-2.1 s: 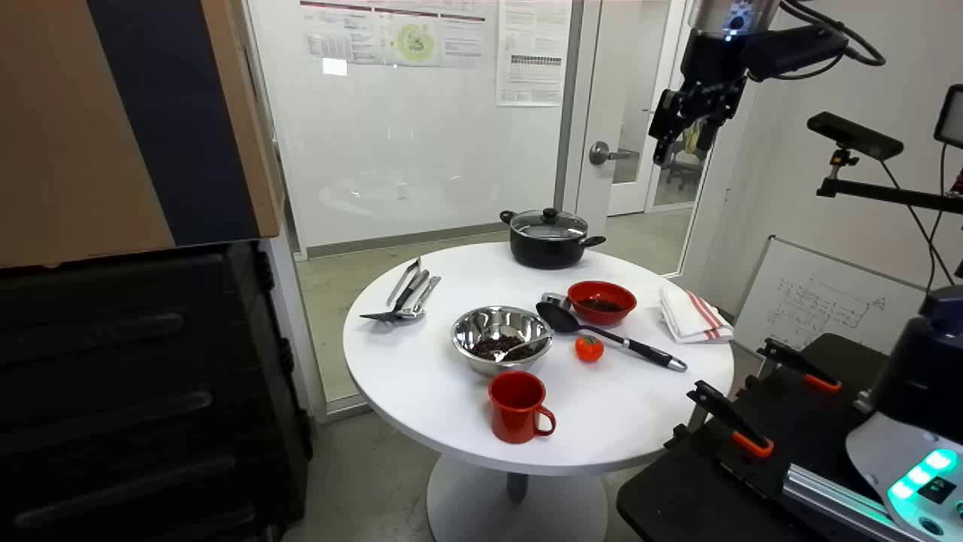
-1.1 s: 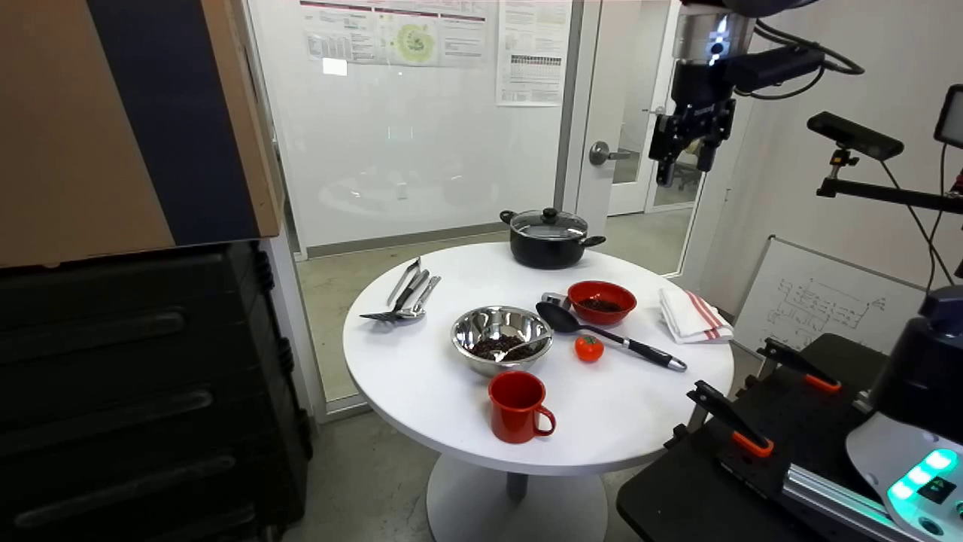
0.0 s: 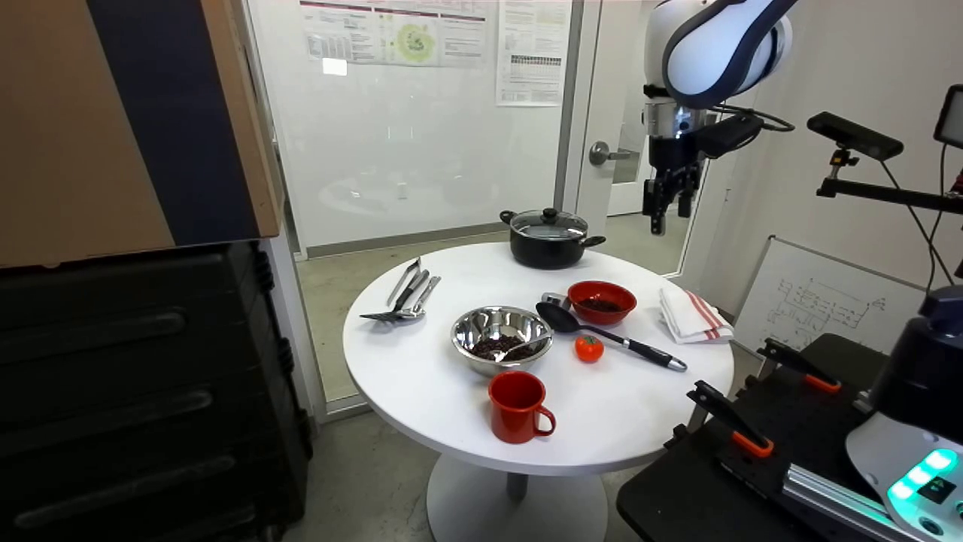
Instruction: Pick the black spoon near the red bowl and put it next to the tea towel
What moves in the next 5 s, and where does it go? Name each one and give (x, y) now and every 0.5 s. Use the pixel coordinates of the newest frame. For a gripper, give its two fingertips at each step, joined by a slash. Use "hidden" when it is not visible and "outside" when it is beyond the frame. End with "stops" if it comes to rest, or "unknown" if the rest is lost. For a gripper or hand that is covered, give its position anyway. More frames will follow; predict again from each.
black serving spoon: (608, 336) (608, 336) (608, 336) (608, 336) (608, 336) (608, 336) (608, 335) (608, 334) (608, 333) (600, 332) (591, 318)
small metal shaker: (555, 303) (555, 303) (555, 303) (555, 303) (555, 303) (555, 303) (552, 298) (546, 292) (541, 285) (518, 279) (494, 275)
gripper: (682, 216)/(658, 234) (693, 243)/(671, 256) (700, 281)/(688, 296) (682, 300)/(669, 319) (679, 308)/(666, 327) (678, 331)/(667, 352) (670, 347)/(660, 369) (661, 356)/(656, 367) (659, 357)/(655, 365) (650, 357)/(646, 365) (636, 349)/(633, 356)

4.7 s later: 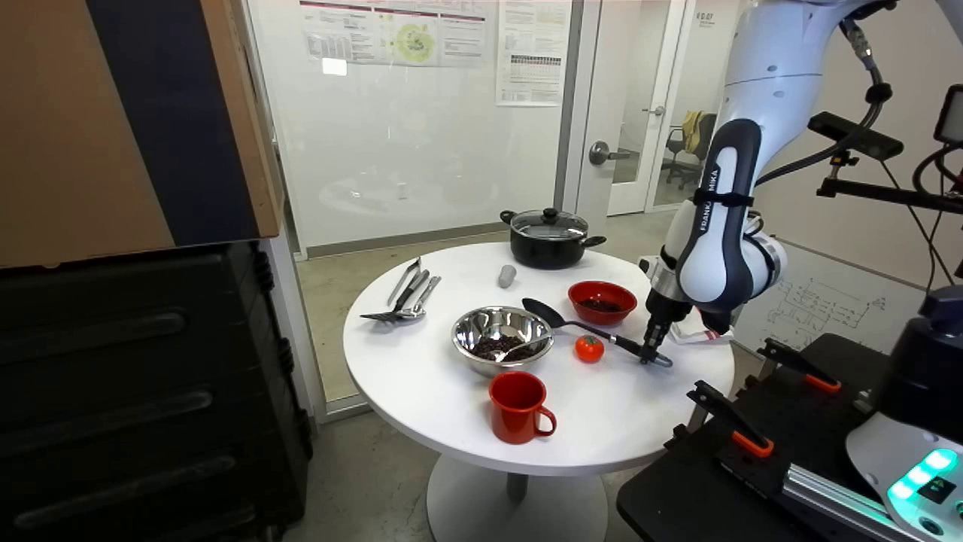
black serving spoon: (594, 331) (589, 306) (602, 292) (617, 280) (623, 282) (631, 294) (640, 295) (652, 296) (649, 305) (641, 314) (637, 319)
small metal shaker: (506, 275) (483, 274) (468, 275) (454, 275) (453, 275) (466, 274) (474, 274) stops
gripper: (644, 355)/(641, 364) (631, 338)/(626, 344) (642, 328)/(633, 331) (648, 314)/(637, 313) (650, 316)/(638, 314) (652, 326)/(637, 322) (656, 324)/(641, 319) (669, 324)/(653, 320) (665, 337)/(649, 334) (653, 347)/(638, 343) (655, 352)/(628, 345)

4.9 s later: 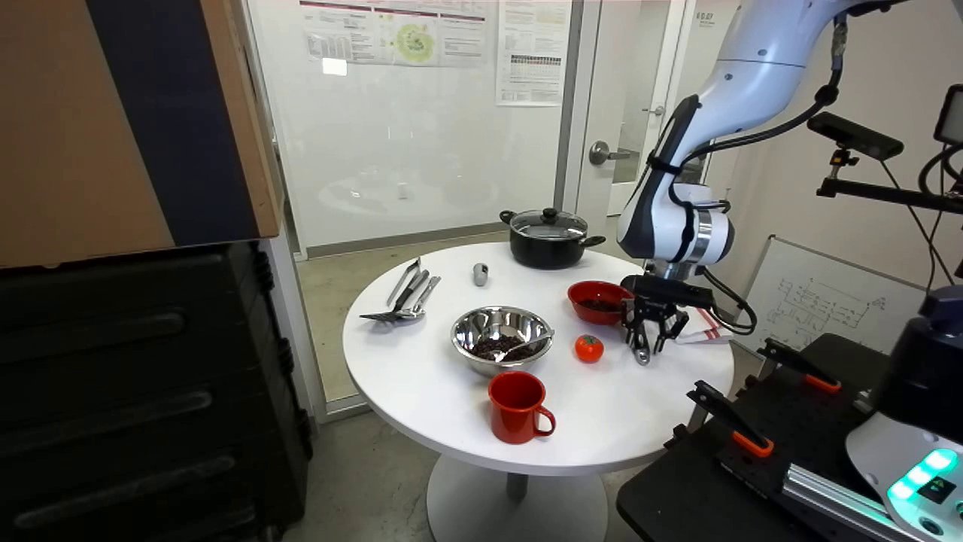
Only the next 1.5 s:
gripper: (654, 352)/(630, 346) (661, 348)/(621, 337) (654, 328)/(614, 315) (651, 304)/(613, 287)

